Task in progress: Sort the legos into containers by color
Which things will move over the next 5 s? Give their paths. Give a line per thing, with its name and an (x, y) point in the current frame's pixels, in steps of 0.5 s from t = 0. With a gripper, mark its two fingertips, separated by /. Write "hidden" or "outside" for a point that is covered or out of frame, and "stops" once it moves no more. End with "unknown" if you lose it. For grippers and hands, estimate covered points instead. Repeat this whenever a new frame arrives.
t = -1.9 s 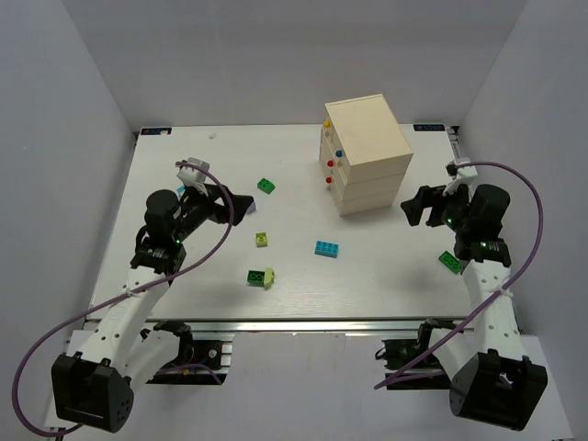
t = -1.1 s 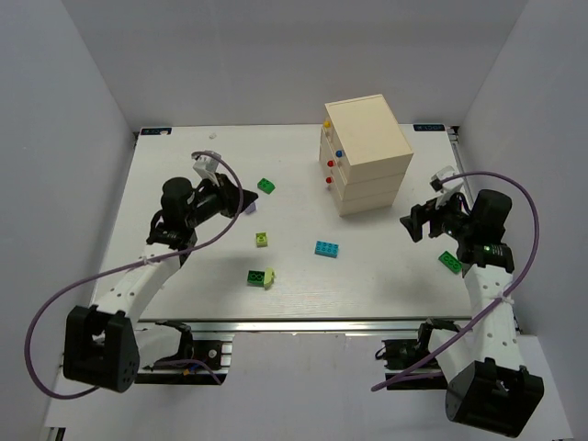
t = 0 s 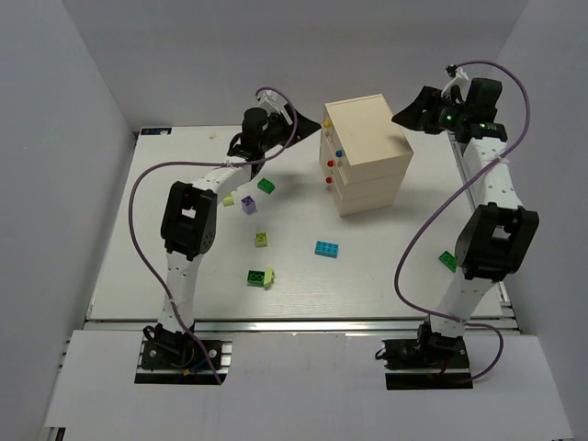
robot's left gripper: (307, 132)/(319, 125) (313, 119)/(324, 113) (320, 129)/(328, 124) (323, 126)/(329, 121) (324, 128)/(329, 124) (325, 128)/(329, 123) (326, 127)/(329, 122) (328, 123)/(329, 121) (327, 124)/(329, 122) (316, 126)/(317, 123) (308, 128)/(309, 126)
robot's right gripper: (393, 118)/(408, 121) (382, 123)/(397, 125) (382, 123)/(394, 125) (383, 123)/(393, 124) (385, 122)/(393, 123) (387, 121)/(393, 122) (387, 121)/(393, 121) (390, 120)/(393, 120) stops

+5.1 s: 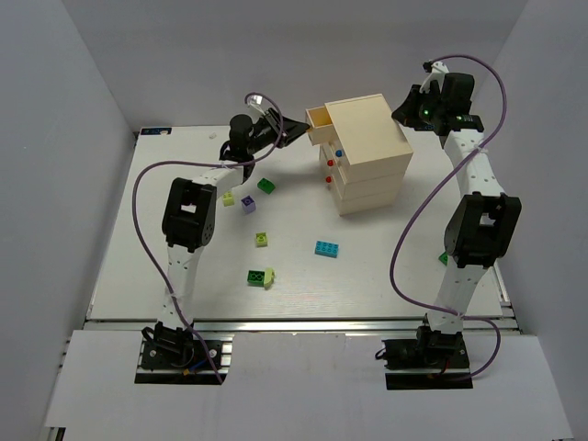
long cyan lego brick: (326, 249) (326, 249) (326, 249) (326, 249) (326, 249) (326, 249) (326, 249) (326, 249) (321, 238) (290, 179) (296, 150)
robot's left gripper: (306, 129)/(307, 126) (303, 130)/(304, 128) (297, 136)/(302, 127) (271, 131)/(279, 122) (224, 176)/(237, 173) (201, 215)/(224, 214) (191, 212)/(214, 209) (190, 212)/(214, 209) (190, 212)/(214, 209) (188, 212)/(212, 209) (185, 214)/(210, 210)
robot's right gripper: (393, 117)/(393, 117) (393, 117)/(393, 117) (378, 122)/(397, 122) (393, 126)/(418, 124) (369, 179)/(377, 162) (313, 251)/(314, 225) (310, 247)/(316, 225) (318, 256)/(324, 235) (322, 254)/(324, 245) (282, 186)/(284, 175) (294, 104)/(302, 96)

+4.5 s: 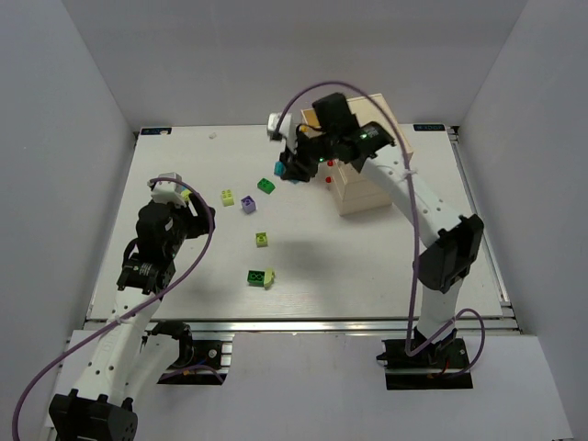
long cyan lego brick: (287, 173) (297, 147) (307, 122) (316, 105) (318, 124) hidden hidden hidden hidden hidden hidden
robot's left gripper: (188, 212)/(212, 209) (185, 214)/(209, 210) (183, 214)/(208, 210) (183, 214)/(208, 210) (183, 214)/(208, 210) (195, 214)/(195, 214) (175, 216)/(200, 203) (166, 203)/(187, 187) (184, 191)/(188, 188) (230, 164)/(239, 161) (290, 171)/(301, 170)
robot's right gripper: (281, 178)/(283, 167) (296, 102)/(304, 94) (313, 91)/(323, 86) (310, 102)/(319, 98) (305, 106)/(321, 98) (315, 115)/(320, 111) (323, 214)/(329, 191) (334, 218)/(343, 195) (346, 199)/(357, 184) (373, 171)/(385, 166) (383, 117)/(410, 111)

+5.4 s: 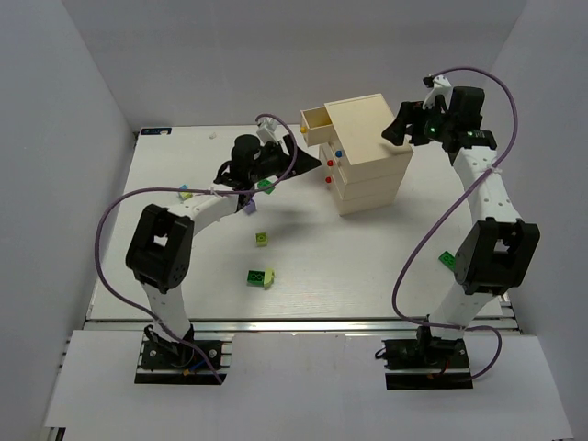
robot's left gripper: (310, 166)/(320, 162) (324, 153)/(335, 149) (331, 159)/(341, 154) (335, 152)/(342, 147) (337, 157)/(342, 153) (339, 156)/(342, 153) (340, 156)/(342, 154) (337, 156)/(339, 154) (331, 157)/(334, 156) (323, 159)/(325, 158) (320, 161)/(322, 159)
robot's right gripper: (383, 133)/(404, 130) (386, 137)/(401, 136) (388, 137)/(400, 136) (389, 136)/(400, 136) (390, 136)/(400, 135) (391, 135)/(400, 135) (394, 134)/(401, 134) (396, 132)/(402, 132) stops

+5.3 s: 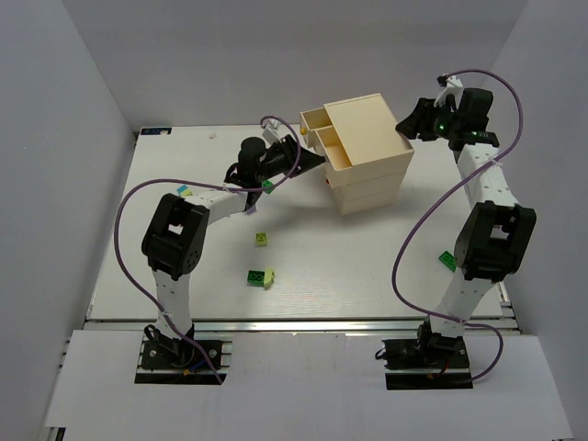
joined cyan and lime lego bricks: (185, 193) (185, 193) hidden (185, 193) (185, 193) (185, 193) (185, 193) (184, 193) (189, 194) (212, 186) (241, 179)
robot's left gripper: (319, 161)/(323, 159) (312, 165)/(320, 159) (282, 159)/(290, 157) (199, 194)/(217, 184) (168, 190)/(190, 174) (168, 199)/(187, 185) (173, 202)/(190, 190) (173, 199)/(186, 190) (179, 195)/(187, 189) (206, 184)/(214, 178) (253, 177)/(256, 178)
robot's right gripper: (398, 129)/(410, 128) (393, 134)/(411, 133) (408, 143)/(431, 142) (423, 160)/(445, 150) (392, 202)/(408, 182) (391, 204)/(407, 183) (391, 204)/(407, 183) (391, 204)/(406, 183) (391, 204)/(407, 183) (385, 212)/(397, 192) (342, 231)/(345, 212)

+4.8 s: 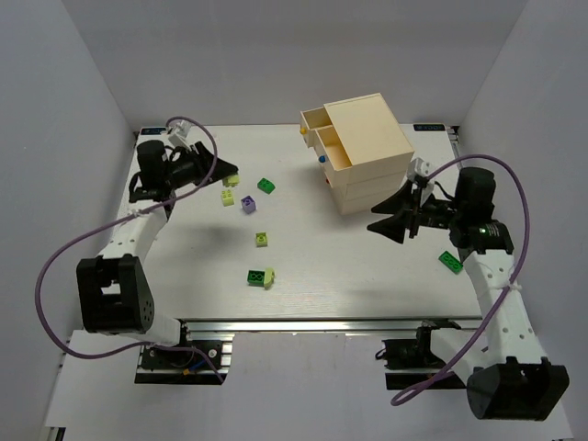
joined cyan and lime lego bricks: (231, 177) (251, 180) (269, 182) (272, 183) hidden hidden hidden (277, 176) (280, 176) (283, 175) (285, 175)
robot's left gripper: (231, 170)/(237, 168) (264, 168)/(266, 171) (274, 167)/(275, 171) (279, 167)/(280, 171) (278, 166)/(279, 170) (278, 165)/(278, 168) (278, 161)/(279, 165) (278, 161)/(279, 165) (279, 162)/(281, 165) (284, 159)/(285, 163) (285, 159)/(287, 163)
robot's right gripper: (366, 225)/(370, 209) (313, 220)/(317, 206) (281, 196)/(284, 188) (269, 189)/(273, 182) (269, 183)/(272, 178) (269, 182)/(272, 177) (269, 183)/(273, 179) (271, 183)/(273, 180) (274, 185)/(275, 182) (278, 183)/(280, 180) (280, 184)/(281, 180)

